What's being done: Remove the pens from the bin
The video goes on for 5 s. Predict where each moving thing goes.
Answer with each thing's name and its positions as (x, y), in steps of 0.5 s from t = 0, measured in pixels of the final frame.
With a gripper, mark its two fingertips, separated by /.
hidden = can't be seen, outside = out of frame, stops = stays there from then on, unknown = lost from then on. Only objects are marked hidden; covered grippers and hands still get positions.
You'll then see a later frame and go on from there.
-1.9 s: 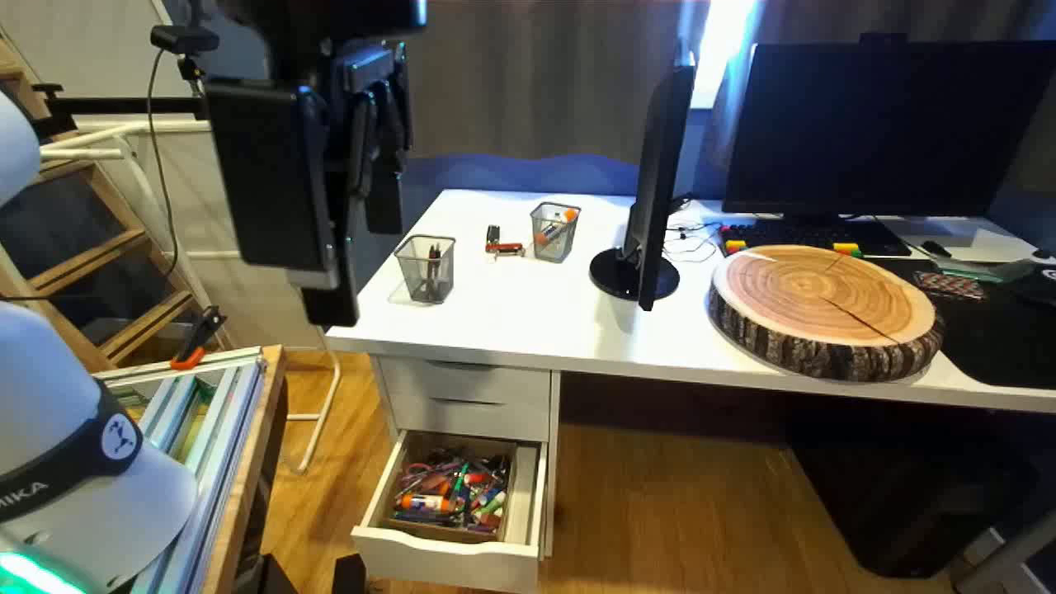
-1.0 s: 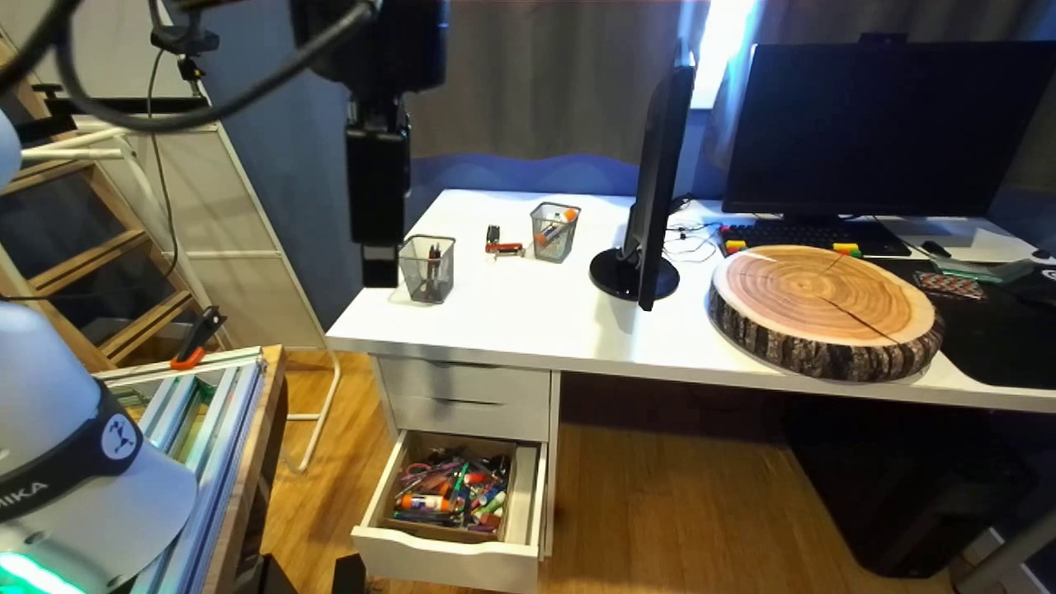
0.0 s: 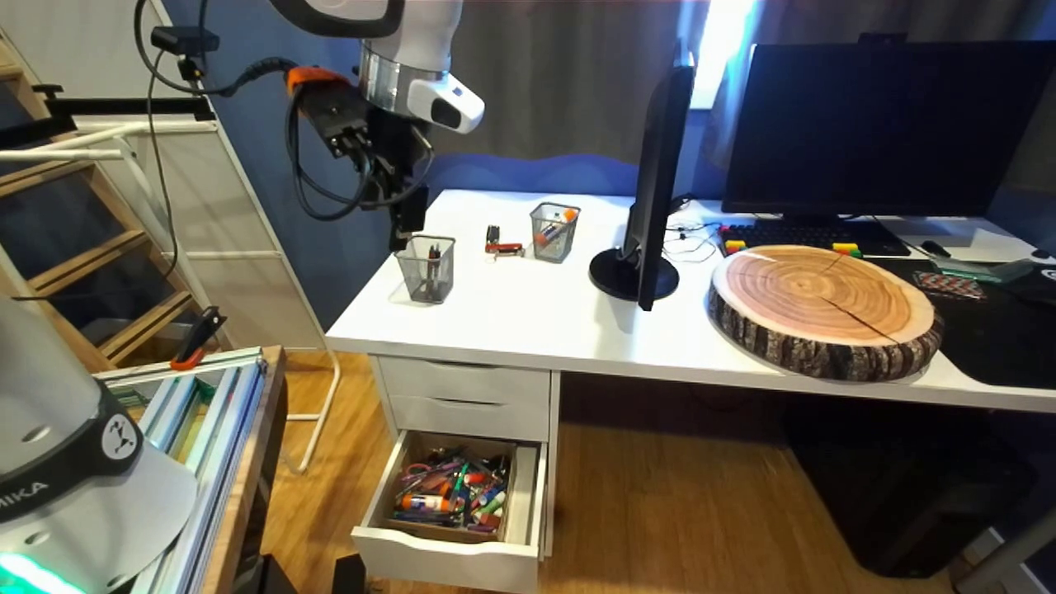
gripper: (399, 248)/(373, 211) (405, 244)/(378, 209) (424, 241)/(394, 209) (440, 251)/(412, 220) (454, 260)/(426, 228) (449, 267)/(425, 240) (451, 265)/(432, 244) (450, 264)/(436, 248) stops

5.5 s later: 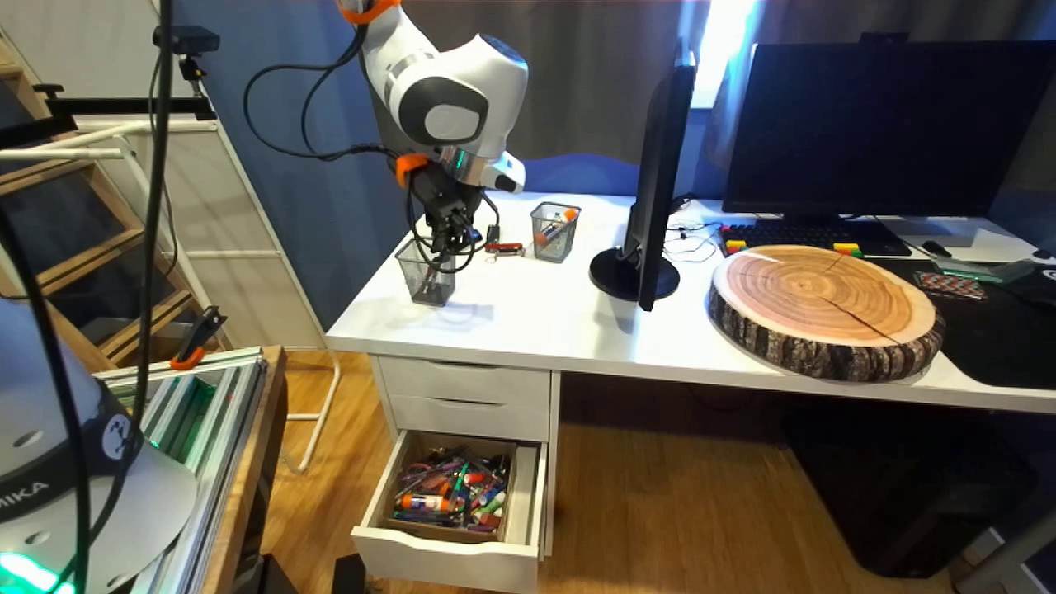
red pen: (431, 269) (431, 269) (430, 269) (429, 269) (429, 269) (430, 268) (432, 265) (432, 260) (428, 255) (424, 241) (427, 223)
black and orange pen: (437, 269) (437, 269) (436, 269) (436, 269) (436, 269) (436, 268) (437, 263) (437, 257) (433, 251) (430, 237) (434, 218)
gripper: (445, 261)/(438, 253) (445, 262)/(435, 252) (439, 262)/(433, 254) (437, 260)/(434, 256) (437, 259)/(435, 256) (436, 258)/(434, 256) (437, 254)/(435, 251) (440, 247)/(438, 245) (435, 238)/(432, 236) (431, 220)/(428, 218) (434, 202)/(431, 199)

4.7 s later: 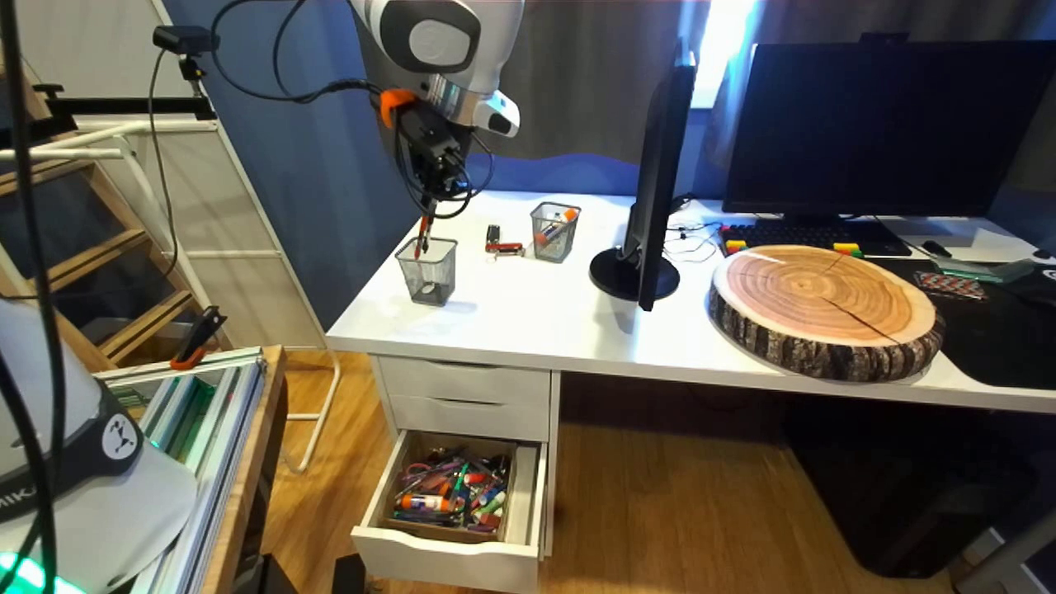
red pen: (422, 233) (432, 215) (445, 204) (463, 204) (470, 219) (476, 237) (484, 257) (490, 275) (492, 283) (494, 289) (495, 294)
black and orange pen: (429, 228) (438, 210) (451, 200) (469, 201) (478, 216) (484, 234) (493, 253) (498, 271) (501, 279) (502, 286) (503, 292)
gripper: (430, 211)/(428, 209) (437, 195)/(435, 192) (451, 186)/(449, 183) (467, 197)/(465, 194) (473, 221)/(471, 217) (476, 238)/(475, 235) (487, 255)/(486, 252) (493, 265)/(492, 261) (495, 272)/(495, 269) (498, 275)/(496, 267) (503, 290)/(496, 259)

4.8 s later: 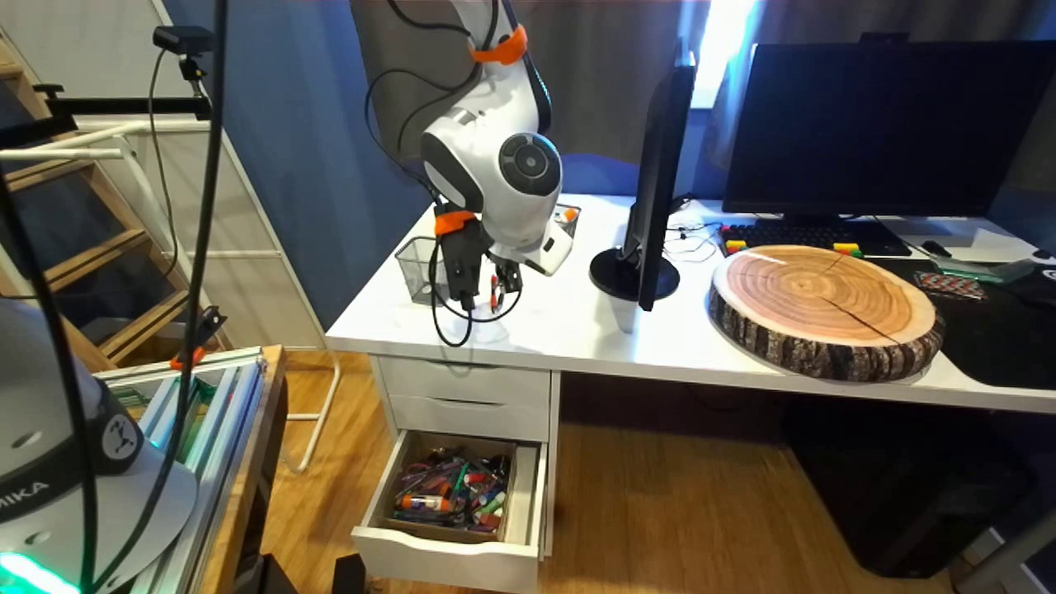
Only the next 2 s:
gripper: (501, 284)/(495, 262) (510, 298)/(500, 255) (499, 307)/(492, 267) (505, 275)/(499, 239) (507, 251)/(499, 220)

